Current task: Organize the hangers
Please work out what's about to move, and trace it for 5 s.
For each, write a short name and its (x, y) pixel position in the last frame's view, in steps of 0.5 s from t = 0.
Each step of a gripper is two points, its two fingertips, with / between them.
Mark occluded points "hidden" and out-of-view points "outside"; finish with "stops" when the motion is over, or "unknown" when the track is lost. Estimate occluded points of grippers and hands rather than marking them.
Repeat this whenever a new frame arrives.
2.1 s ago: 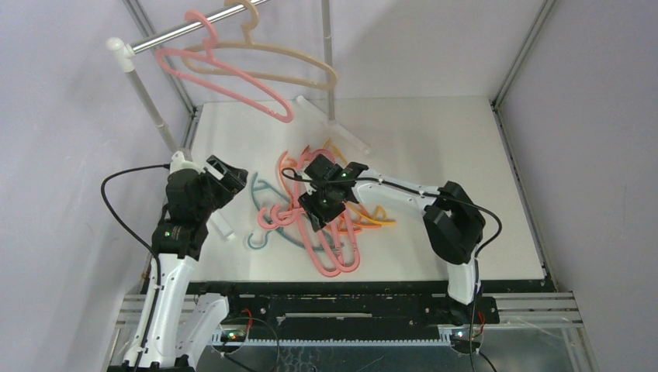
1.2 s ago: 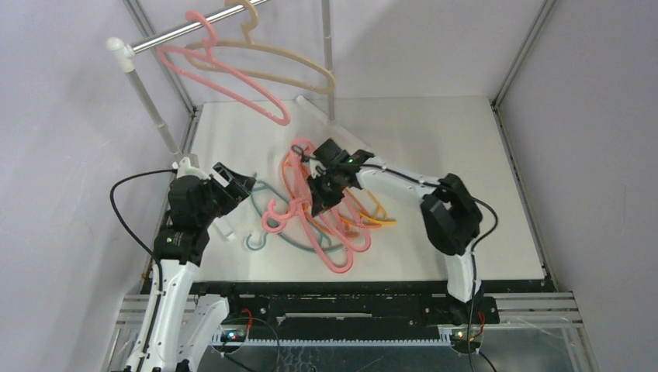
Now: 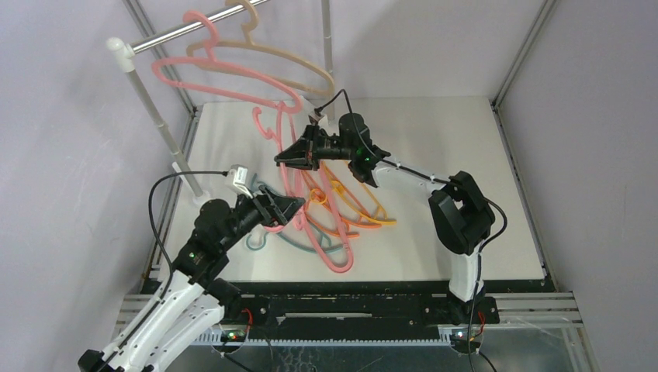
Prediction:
beige hanger: (259, 62) (259, 62) (259, 62) (259, 62) (259, 63) (260, 65) (255, 66) (255, 65) (282, 60) (300, 58) (309, 56)
pink hanger: (225, 72) (224, 72) (223, 73) (224, 74) (222, 73) (221, 75) (223, 76) (233, 72) (271, 61) (292, 58) (304, 56)
pink hanger: (286, 164) (293, 163) (252, 170) (216, 148) (205, 116) (194, 102) (198, 83) (215, 69) (257, 60) (270, 58) (277, 57)
robot's left gripper: (286, 198)/(304, 199) (299, 201)/(299, 201) (261, 213)/(262, 212) (233, 191)/(234, 190) (226, 155)/(226, 155) (217, 152)/(218, 152) (208, 126)/(208, 126) (232, 110)/(232, 110) (266, 95)/(267, 95) (293, 87)/(298, 86) (274, 88)/(304, 86)
robot's right gripper: (275, 163)/(275, 163) (276, 166)/(276, 167) (297, 171)/(305, 180) (318, 174)/(328, 179) (331, 161)/(341, 165) (333, 159)/(343, 164) (335, 158)/(344, 163) (346, 154)/(355, 160) (354, 149)/(361, 155) (367, 142)/(376, 150) (365, 143)/(375, 152)

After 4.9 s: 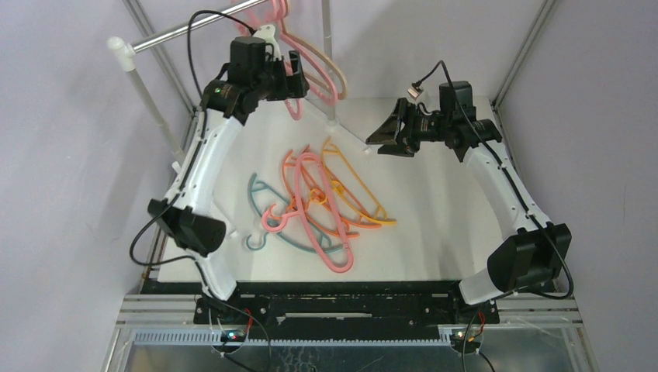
beige hanger: (311, 57) (299, 54) (295, 55) (296, 56) (295, 56) (296, 55) (304, 48) stops
pink hanger: (305, 57) (297, 56) (286, 57) (285, 58) (288, 58) (288, 57) (269, 58) (285, 57) (278, 58) (287, 58) (287, 58)
pink hanger: (275, 58) (288, 57) (277, 59) (276, 60) (283, 59) (282, 59) (267, 59) (275, 59) (271, 60) (275, 60) (278, 60)
pink hanger: (316, 213) (316, 213) (316, 213) (316, 213) (314, 210) (302, 172) (263, 158) (258, 161) (254, 158) (236, 153) (219, 113)
robot's left gripper: (279, 87)/(308, 85) (257, 105)/(288, 105) (245, 178)/(274, 175) (242, 212)/(269, 205) (239, 217)/(266, 211) (243, 215)/(266, 212) (248, 205)/(269, 203) (252, 204)/(271, 202) (276, 207)/(282, 206) (267, 213)/(267, 213) (244, 190)/(245, 190)
robot's right gripper: (366, 142)/(377, 151) (352, 167)/(367, 169) (316, 216)/(333, 207) (308, 242)/(322, 232) (309, 232)/(311, 230) (296, 194)/(298, 194) (253, 164)/(255, 165) (248, 173)/(250, 174) (239, 174)/(240, 175) (256, 177)/(265, 181) (307, 193)/(321, 194)

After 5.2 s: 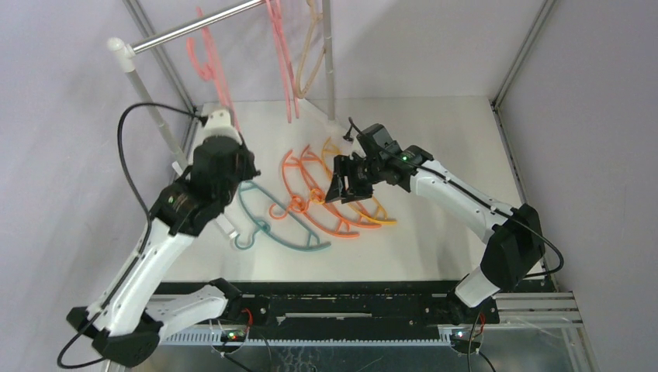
pink hanger: (217, 80) (240, 69) (265, 60) (271, 60) (275, 60) (271, 61) (267, 62) (264, 63) (267, 62) stops
robot's left gripper: (250, 155)/(250, 154) (254, 111)/(254, 111) (281, 106)/(282, 106) (291, 107)/(300, 106) (268, 115)/(299, 115) (263, 111)/(294, 111) (241, 131)/(273, 132) (238, 160)/(269, 162) (240, 183)/(269, 183) (244, 192)/(272, 190) (250, 201)/(276, 202)
robot's right gripper: (327, 200)/(342, 200) (350, 185)/(364, 186) (365, 183)/(379, 186) (369, 182)/(385, 186) (370, 185)/(387, 188) (371, 190)/(389, 190) (353, 219)/(371, 212) (342, 214)/(357, 207) (339, 200)/(351, 193) (344, 199)/(348, 196) (337, 197)/(337, 197)

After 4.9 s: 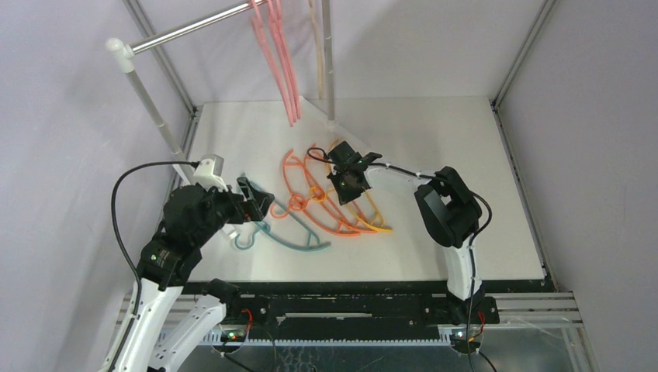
beige hanger: (317, 48) (310, 48) (302, 47) (300, 47) (302, 47) (309, 47) stops
yellow hanger: (352, 191) (313, 175) (277, 169) (267, 169) (263, 171) (250, 164) (235, 118) (222, 65) (239, 59) (249, 60) (253, 63)
robot's left gripper: (245, 196)/(272, 195) (259, 206)/(282, 209) (272, 205)/(293, 207) (275, 211)/(295, 209) (281, 210)/(282, 209) (260, 217)/(262, 216) (241, 157)/(243, 156) (235, 116)/(238, 115) (245, 98)/(247, 98) (251, 100)/(268, 99) (227, 109)/(263, 106)
robot's right gripper: (343, 202)/(343, 202) (308, 173)/(308, 173) (265, 173)/(265, 173) (258, 173)/(258, 173) (260, 177)/(261, 177) (272, 183)/(282, 186) (329, 201)/(341, 202) (342, 199)/(354, 200) (352, 195)/(364, 197) (355, 194)/(368, 196) (347, 207)/(361, 205)

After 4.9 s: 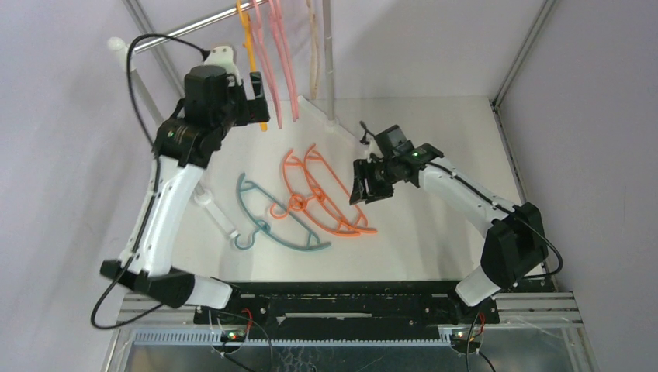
orange hanger: (331, 194) (331, 194) (324, 190) (315, 185) (314, 182) (316, 184) (298, 194) (283, 205) (281, 216) (273, 217) (272, 213)
orange hanger: (311, 199) (311, 199) (304, 196) (295, 191) (291, 192) (293, 199) (289, 196) stops
robot's left gripper: (229, 106)/(265, 103) (223, 161)/(256, 160) (230, 191)/(260, 186) (241, 200)/(269, 197) (248, 201)/(275, 200) (270, 209)/(295, 212) (288, 212)/(313, 215) (287, 212)/(313, 212) (279, 223)/(305, 222) (280, 225)/(307, 223) (283, 235)/(285, 235)
robot's right gripper: (350, 203)/(364, 202) (325, 222)/(337, 216) (326, 212)/(334, 208) (320, 206)/(322, 206) (305, 177)/(306, 177) (305, 178)/(306, 178) (274, 192)/(275, 192) (271, 201)/(274, 202) (269, 218)/(271, 219) (264, 213)/(265, 214) (263, 210)/(265, 211)

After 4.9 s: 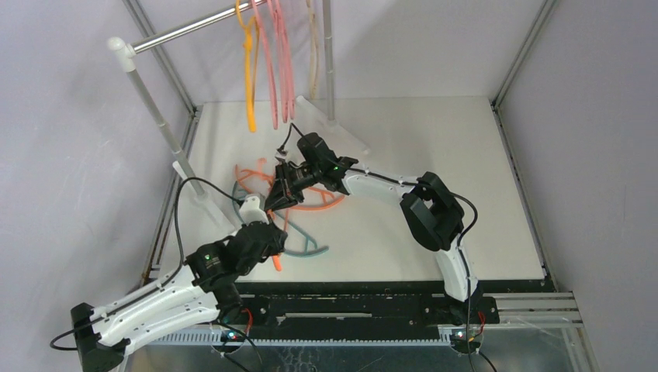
yellow hanger: (250, 64) (249, 64) (249, 64) (249, 64) (249, 64) (249, 64) (251, 64) (257, 63) (259, 62) (261, 62) (265, 60)
orange hanger: (272, 214) (262, 199) (241, 176) (221, 152) (211, 126) (210, 93) (218, 70) (234, 73) (242, 73) (244, 71) (251, 67)
robot's left gripper: (285, 234)/(287, 234) (268, 235)/(270, 235) (251, 203)/(253, 202) (231, 180)/(233, 180) (209, 167)/(212, 167) (212, 121)/(214, 121) (228, 102)/(230, 101) (231, 105)/(259, 104) (210, 118)/(246, 117) (216, 169)/(248, 167) (229, 195)/(257, 191)
robot's right gripper: (262, 211)/(263, 212) (280, 204)/(289, 209) (326, 200)/(339, 200) (338, 195)/(352, 194) (342, 195)/(356, 194) (346, 190)/(360, 190) (353, 184)/(366, 185) (354, 184)/(368, 185) (343, 201)/(358, 198) (310, 215)/(323, 206) (301, 210)/(312, 200)

